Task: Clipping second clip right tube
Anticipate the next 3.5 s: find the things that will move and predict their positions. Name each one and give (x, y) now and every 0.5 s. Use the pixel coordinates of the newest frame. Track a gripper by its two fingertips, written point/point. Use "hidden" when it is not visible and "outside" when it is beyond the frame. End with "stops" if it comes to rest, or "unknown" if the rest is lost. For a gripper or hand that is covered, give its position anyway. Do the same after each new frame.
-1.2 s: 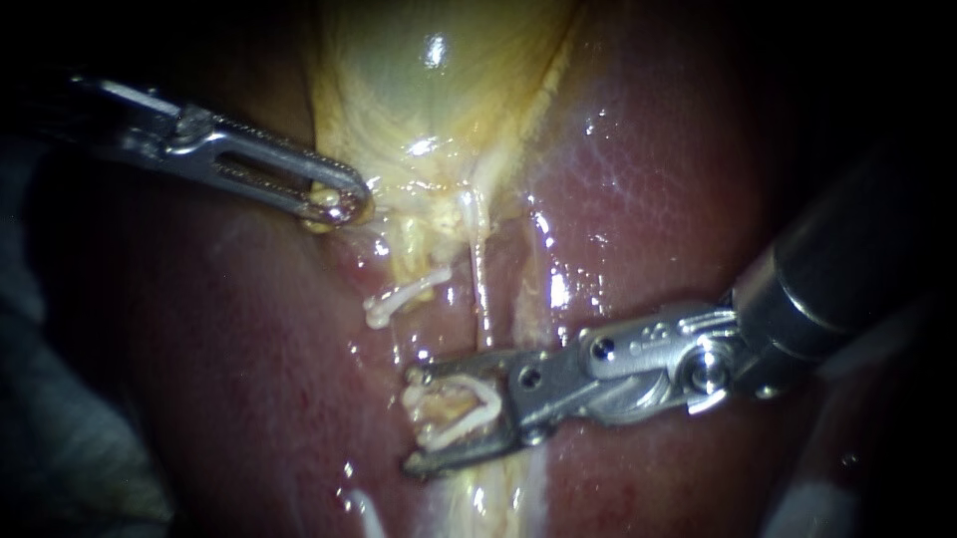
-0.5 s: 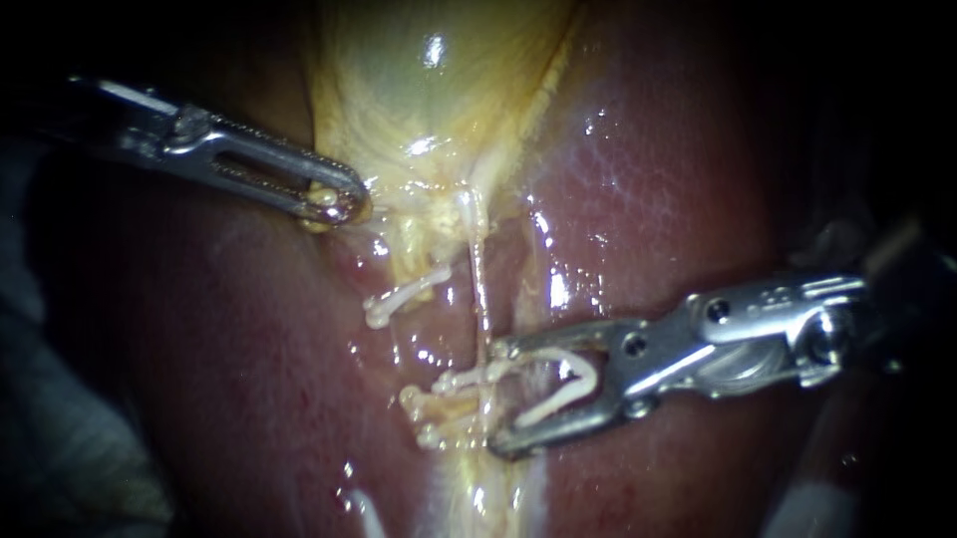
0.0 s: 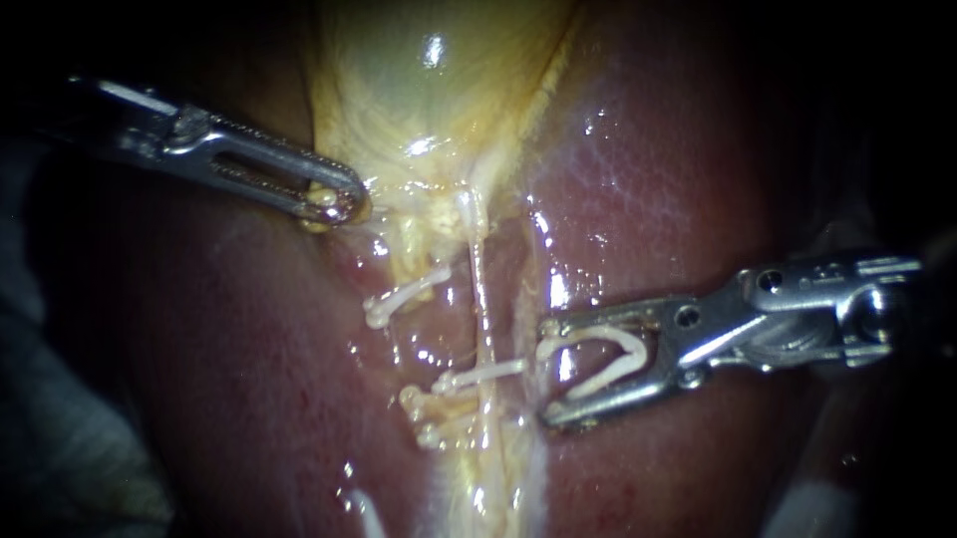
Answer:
white surgical clip: (597, 363) (567, 344) (538, 326) (509, 326) (486, 353) (467, 374) (459, 378) (456, 373)
thin pale tissue tube: (483, 315) (482, 315) (482, 315) (481, 315) (473, 318) (462, 323) stops
right gripper: (543, 327)/(546, 420) (520, 311)/(513, 394) (498, 295)/(481, 369) (472, 293)/(450, 365) (444, 322)/(428, 397) (421, 350)/(414, 423) (408, 372)/(402, 418) (400, 379)/(398, 406)

